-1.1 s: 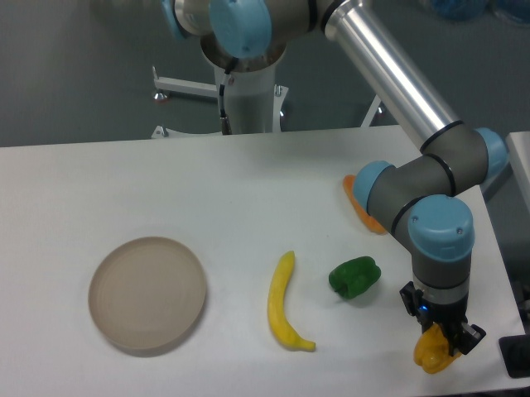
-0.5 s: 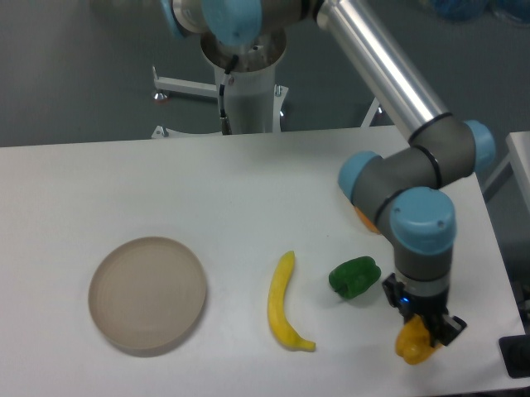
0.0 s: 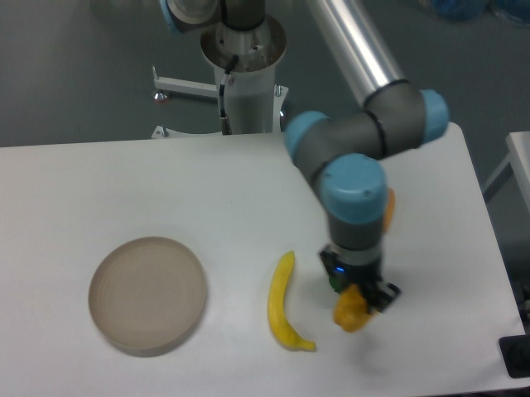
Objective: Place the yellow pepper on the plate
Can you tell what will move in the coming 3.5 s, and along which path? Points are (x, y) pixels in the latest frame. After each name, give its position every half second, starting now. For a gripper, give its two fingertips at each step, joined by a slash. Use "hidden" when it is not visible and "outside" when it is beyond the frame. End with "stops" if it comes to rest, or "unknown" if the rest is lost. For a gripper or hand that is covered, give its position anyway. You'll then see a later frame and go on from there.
yellow pepper: (354, 308) (274, 277) (206, 265) (166, 272) (148, 277) stops
gripper: (371, 308)/(351, 294) (284, 271)/(265, 259) (215, 258)/(196, 248) (173, 264)/(155, 255) (153, 276)/(137, 265) (152, 277)/(134, 265) (156, 279)/(122, 256) (209, 278)/(173, 256)

